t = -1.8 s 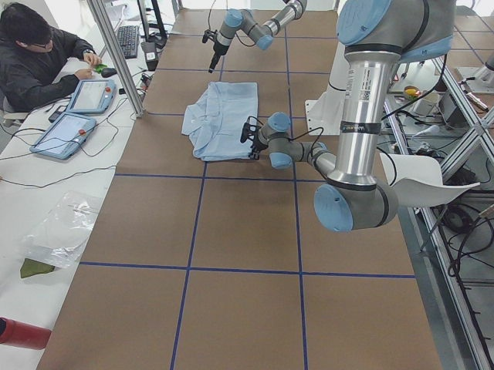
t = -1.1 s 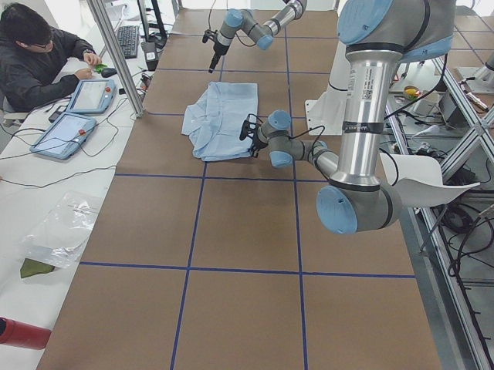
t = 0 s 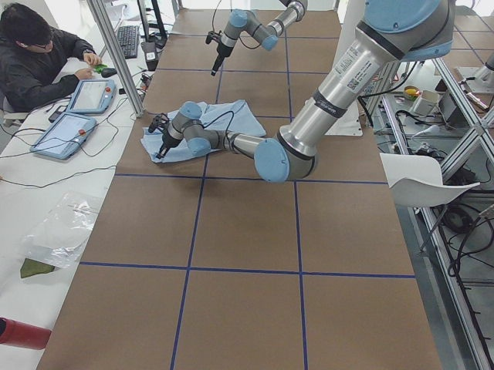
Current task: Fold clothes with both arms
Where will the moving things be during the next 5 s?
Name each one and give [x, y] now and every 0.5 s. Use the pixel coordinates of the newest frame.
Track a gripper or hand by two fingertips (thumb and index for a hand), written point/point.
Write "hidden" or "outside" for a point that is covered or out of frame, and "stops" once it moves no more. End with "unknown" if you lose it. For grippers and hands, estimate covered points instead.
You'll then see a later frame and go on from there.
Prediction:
robot's left gripper: [159, 158]/[159, 157] [148, 156]/[150, 154] [153, 164]/[164, 151] [155, 165]/[166, 151] stops
robot's right gripper: [213, 76]/[217, 68] [215, 82]/[220, 74] [213, 97]/[219, 89] [207, 103]/[213, 96] [203, 106]/[208, 100] stops

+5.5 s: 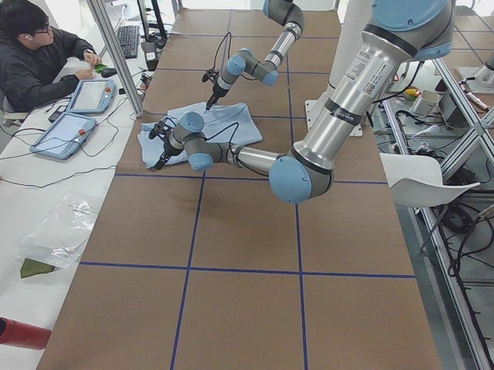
light blue shirt: [199, 133] [199, 133] [200, 132] [207, 126] [215, 121] [220, 117] stops
robot's right gripper: [207, 110]/[211, 105] [210, 111]/[213, 107] [212, 110]/[213, 109] [216, 105]/[216, 105] [234, 100]/[234, 100] [243, 94]/[243, 94] [237, 92]/[238, 91] [221, 106]/[226, 97] [221, 114]/[225, 100] [225, 113]/[226, 98] [226, 112]/[227, 96]

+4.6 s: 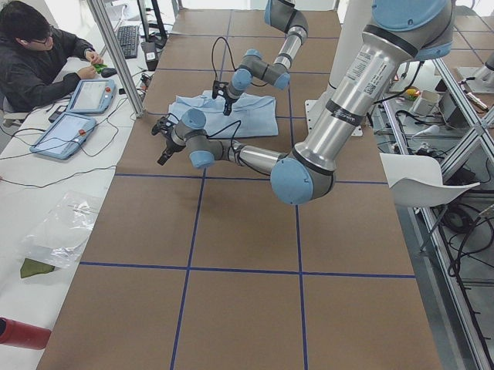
hand on the right: [94, 62]/[98, 64] [94, 62]/[98, 64] [94, 62]/[98, 64] [94, 62]/[98, 64] [94, 62]/[98, 64] [94, 62]/[98, 64] [94, 62]/[98, 64] [96, 60]/[100, 62] [99, 60]/[103, 62] [101, 60]/[106, 62] [103, 60]/[109, 62]
robot's left gripper: [161, 163]/[171, 149] [161, 163]/[171, 149] [161, 163]/[171, 149] [161, 163]/[172, 149] [162, 163]/[173, 150] [163, 159]/[173, 144] [200, 144]/[206, 127] [248, 131]/[250, 113] [274, 132]/[272, 117] [275, 134]/[273, 122] [275, 136]/[273, 125]
robot's right gripper: [225, 113]/[227, 98] [226, 111]/[227, 96] [227, 109]/[228, 93] [227, 99]/[227, 83] [228, 81]/[227, 65] [230, 72]/[230, 58] [237, 68]/[239, 59] [244, 66]/[246, 61] stops

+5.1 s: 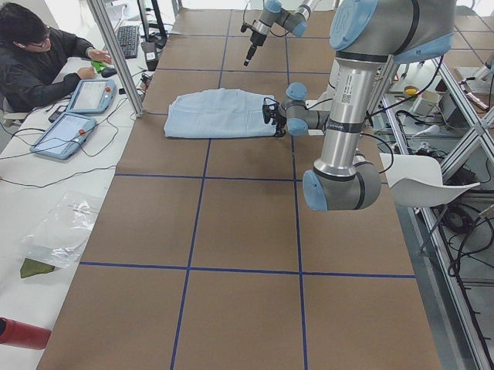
hand on the right: [103, 60]/[110, 62] [97, 62]/[102, 63] [90, 63]/[95, 64] [83, 65]/[87, 66] stops
robot's right gripper: [245, 67]/[247, 63] [245, 67]/[247, 63] [245, 67]/[247, 63] [245, 68]/[248, 64] [250, 79]/[257, 76] [262, 92]/[271, 89] [268, 97]/[277, 96] [269, 101]/[277, 99] stops

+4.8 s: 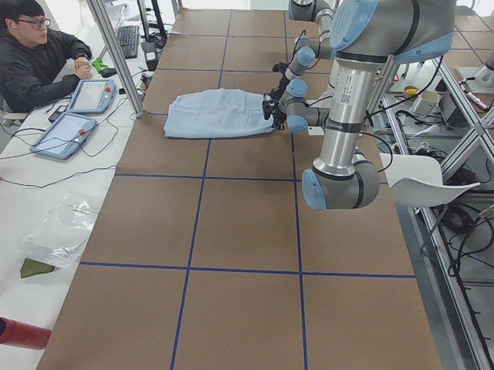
light blue shirt: [222, 114] [222, 114] [222, 114] [222, 113] [224, 112] [235, 112] [243, 112] [239, 113] [236, 114] [233, 115] [231, 115]
hand on the right: [81, 66]/[86, 66] [81, 65]/[86, 66] [82, 65]/[87, 66] [82, 65]/[87, 66] [83, 63]/[89, 64] [93, 53]/[98, 54] [101, 47]/[105, 47] [102, 51]/[107, 52] [104, 55]/[109, 58] stops
robot's left gripper: [273, 127]/[273, 127] [274, 127]/[273, 127] [274, 127]/[273, 127] [274, 126]/[274, 126] [276, 112]/[276, 112] [286, 91]/[286, 91] [283, 96]/[283, 96] [254, 105]/[254, 105] [224, 112]/[224, 112] [209, 118]/[209, 118] [202, 128]/[202, 128]
robot's right gripper: [271, 103]/[277, 102] [270, 103]/[276, 102] [270, 103]/[273, 102] [271, 102]/[271, 102] [272, 91]/[272, 91] [288, 70]/[288, 70] [282, 71]/[282, 71] [259, 79]/[259, 79] [233, 89]/[233, 89] [220, 91]/[220, 91] [213, 96]/[213, 96]

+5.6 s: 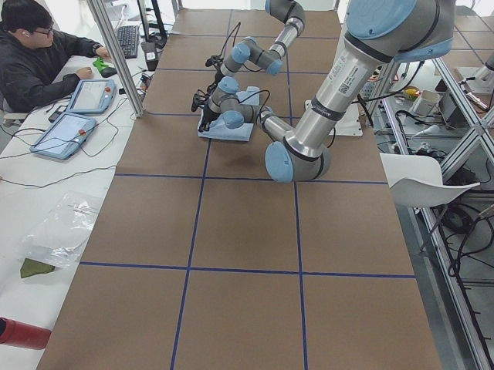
robot's left gripper: [201, 131]/[201, 129] [205, 129]/[208, 116] [223, 132]/[227, 117] [234, 140]/[238, 127] [230, 143]/[235, 130] [227, 147]/[234, 135] [232, 149]/[238, 137] [237, 149]/[244, 137] [240, 147]/[247, 136] [237, 136]/[244, 123] [235, 127]/[241, 113]
robot's right gripper: [208, 97]/[211, 95] [205, 97]/[214, 90] [207, 96]/[216, 90] [207, 96]/[216, 90] [208, 96]/[217, 89] [208, 96]/[217, 89] [208, 96]/[217, 89] [208, 96]/[217, 89] [208, 96]/[217, 89] [211, 93]/[220, 86] [239, 92]/[247, 85]

